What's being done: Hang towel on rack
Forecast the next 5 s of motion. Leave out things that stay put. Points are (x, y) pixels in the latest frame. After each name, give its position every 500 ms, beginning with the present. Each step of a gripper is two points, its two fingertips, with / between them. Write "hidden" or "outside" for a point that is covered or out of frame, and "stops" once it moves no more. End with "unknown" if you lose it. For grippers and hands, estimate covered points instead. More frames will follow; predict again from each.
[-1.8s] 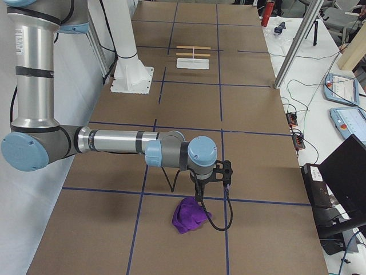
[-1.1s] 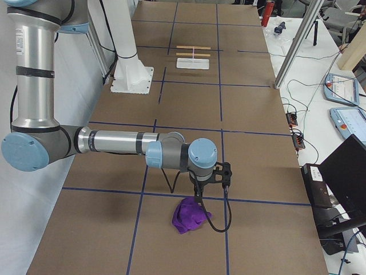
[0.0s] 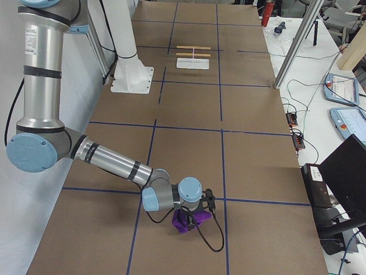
purple towel: (190, 217) (194, 211) (199, 203) (221, 157) (243, 110) (253, 72) (238, 54) (230, 46) (221, 38) (218, 37) (216, 37)
robot's left gripper: outside outside outside outside outside outside outside (231, 9)/(237, 3) (226, 20)/(232, 12) (223, 25)/(229, 17) (223, 27)/(228, 21)
robot's right gripper: (186, 204)/(190, 223) (188, 210)/(190, 219) (200, 201)/(201, 202) (237, 160)/(237, 161) (264, 101)/(265, 102) (255, 65)/(256, 65) (238, 47)/(238, 47) (229, 41)/(229, 41) (221, 33)/(222, 34) (218, 31)/(218, 32) (217, 31)/(217, 31)

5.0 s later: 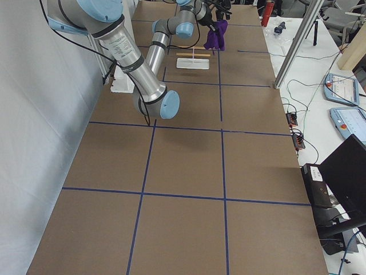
purple towel: (216, 37) (216, 36) (216, 36) (216, 36) (216, 38) (217, 40) (218, 41) (215, 38) (210, 33) (205, 35) (200, 39)
robot's left gripper: (223, 27)/(228, 20) (223, 28)/(228, 22) (226, 27)/(226, 26) (226, 27)/(226, 27) (226, 27)/(226, 27) (226, 27)/(226, 27) (226, 26)/(226, 26) (225, 25)/(225, 25) (217, 17)/(217, 17) (206, 27)/(206, 27) (200, 36)/(200, 36)
robot's right gripper: (217, 31)/(217, 31) (217, 30)/(217, 31) (217, 30)/(217, 31) (216, 30)/(217, 30) (215, 28)/(216, 30) (211, 24)/(217, 33) (206, 27)/(213, 38) (196, 36)/(203, 47) (202, 51)/(207, 62) (205, 72)/(211, 81) (203, 96)/(211, 106)

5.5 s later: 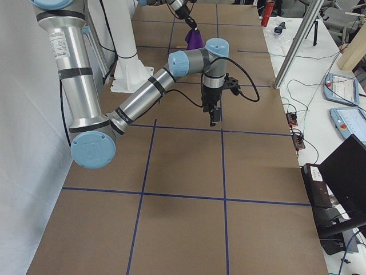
purple towel: (194, 44) (195, 44) (196, 45) (196, 50) (196, 55) stops
robot's left gripper: (199, 34)/(199, 34) (199, 31)/(199, 31) (201, 32)/(201, 32) (201, 35)/(202, 37) (200, 29)/(202, 38) (208, 19)/(208, 30) (220, 7)/(216, 17) outside/(219, 6) outside outside outside
robot's right gripper: (205, 113)/(212, 125) (206, 115)/(212, 129) (207, 115)/(212, 129) (207, 115)/(212, 129) (204, 120)/(209, 135) (205, 127)/(208, 143) (205, 133)/(208, 151) (203, 139)/(205, 158) (203, 144)/(204, 163) (203, 149)/(203, 169) (202, 156)/(202, 177)

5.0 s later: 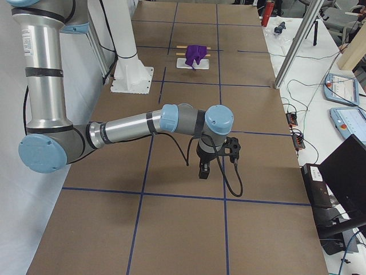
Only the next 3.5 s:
robot's right gripper: (202, 155)/(202, 175) (204, 175)/(204, 196) (197, 181)/(196, 202) stops

